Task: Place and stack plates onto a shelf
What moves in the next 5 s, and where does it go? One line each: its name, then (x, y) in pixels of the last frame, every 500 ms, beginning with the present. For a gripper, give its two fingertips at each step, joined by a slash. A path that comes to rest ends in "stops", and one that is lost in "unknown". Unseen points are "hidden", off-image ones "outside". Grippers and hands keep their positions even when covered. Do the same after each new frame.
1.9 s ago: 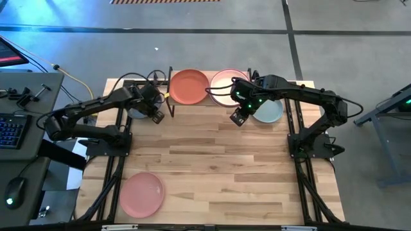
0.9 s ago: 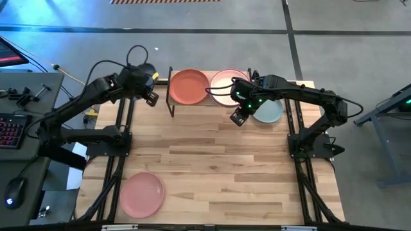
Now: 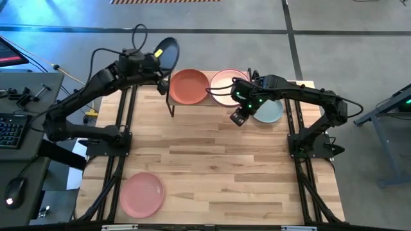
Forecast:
dark gray plate: (166, 58) (181, 67) (194, 78) (192, 81) (191, 83) stops
robot's left gripper: (171, 71)/(171, 71) (186, 81)/(186, 81) (194, 93)/(194, 93) (191, 97)/(191, 97) (190, 95)/(191, 97) (189, 92)/(191, 96) (185, 87)/(186, 91) (181, 83)/(183, 87) stops
robot's right gripper: (238, 118)/(241, 116) (247, 122)/(249, 120) (248, 122)/(250, 120) (248, 122)/(250, 120) (248, 122)/(250, 120) (248, 119)/(251, 117) (254, 115)/(256, 112) (265, 120)/(266, 117) (272, 124)/(274, 120) (269, 124)/(269, 121) (266, 123)/(265, 120)

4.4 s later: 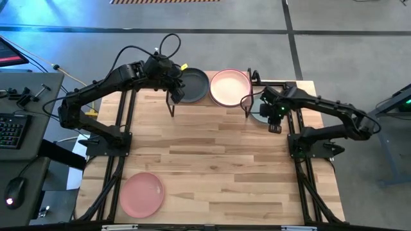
light blue plate: (267, 108) (267, 108) (267, 108) (267, 108) (267, 108) (267, 108) (267, 109) (268, 112) (271, 111) (274, 107) (276, 97)
robot's right gripper: (269, 123)/(269, 120) (266, 124)/(265, 121) (266, 125)/(266, 122) (263, 124)/(262, 121) (262, 124)/(262, 121) (266, 126)/(266, 123) (267, 128)/(267, 125) (268, 130)/(268, 128) (270, 128)/(270, 127) (269, 123)/(269, 123) (272, 114)/(272, 114)

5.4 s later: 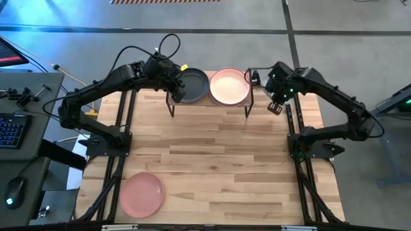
light blue plate: (279, 84) (277, 62) (256, 58) (234, 53) (216, 62) (202, 70) (197, 70) stops
robot's left gripper: (182, 82)/(184, 85) (181, 82)/(184, 85) (182, 84)/(185, 87) (184, 86)/(186, 89) (184, 87)/(186, 90) (183, 86)/(185, 90) (179, 77)/(180, 81) (179, 73)/(180, 78) (180, 76)/(180, 81) (180, 78)/(180, 83) (181, 81)/(180, 83)
robot's right gripper: (273, 101)/(273, 101) (273, 78)/(273, 78) (260, 71)/(260, 71) (240, 72)/(240, 72) (226, 81)/(226, 81) (218, 84)/(218, 84) (214, 83)/(214, 83) stops

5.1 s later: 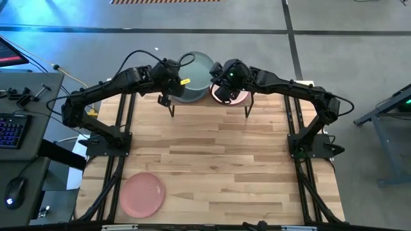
light blue plate: (195, 71) (193, 70) (191, 69) (190, 69) (187, 72) (191, 80) (190, 85) stops
robot's left gripper: (180, 82)/(180, 83) (179, 84)/(179, 84) (178, 83)/(178, 83) (176, 83)/(176, 83) (181, 91)/(181, 91) (186, 99)/(186, 99) (184, 99)/(184, 99) (183, 96)/(183, 99) (172, 105)/(173, 108) (158, 138)/(158, 141) (147, 153)/(148, 156)
robot's right gripper: (212, 82)/(212, 82) (210, 80)/(210, 80) (210, 79)/(209, 77) (216, 73)/(215, 71) (223, 66)/(223, 63) (232, 62)/(232, 58) (234, 65)/(234, 62) (234, 65)/(234, 62) (236, 68)/(236, 65) (235, 74)/(235, 70) (231, 87)/(232, 83)

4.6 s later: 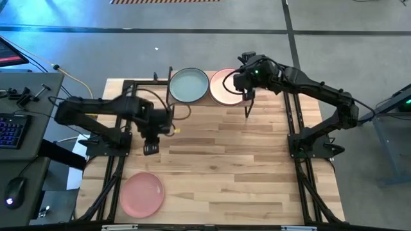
robot's left gripper: (156, 142)/(157, 145) (145, 155)/(146, 159) (145, 166)/(145, 170) (146, 169)/(146, 172) (148, 170)/(148, 173) (147, 171)/(147, 174) (147, 174)/(146, 177) (146, 175)/(146, 178) (145, 170)/(145, 173) stops
robot's right gripper: (235, 76)/(235, 72) (232, 90)/(232, 86) (231, 105)/(231, 101) (230, 112)/(230, 108) stops

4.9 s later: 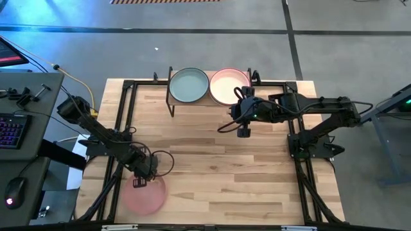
dusty pink plate: (145, 192) (154, 191) (166, 184) (179, 143) (185, 99) (190, 84) (191, 74) (189, 75) (190, 80) stops
robot's left gripper: (145, 171)/(145, 172) (149, 175)/(149, 175) (160, 165)/(160, 165) (168, 125)/(168, 125) (163, 87)/(163, 87) (171, 70)/(171, 70) (171, 71)/(171, 71) (169, 75)/(169, 75) (171, 76)/(171, 76) (169, 76)/(171, 76) (169, 73)/(173, 73)
robot's right gripper: (230, 113)/(230, 109) (230, 113)/(230, 109) (230, 112)/(231, 108) (233, 101)/(234, 97) (235, 93)/(236, 90) (236, 90)/(238, 86) stops

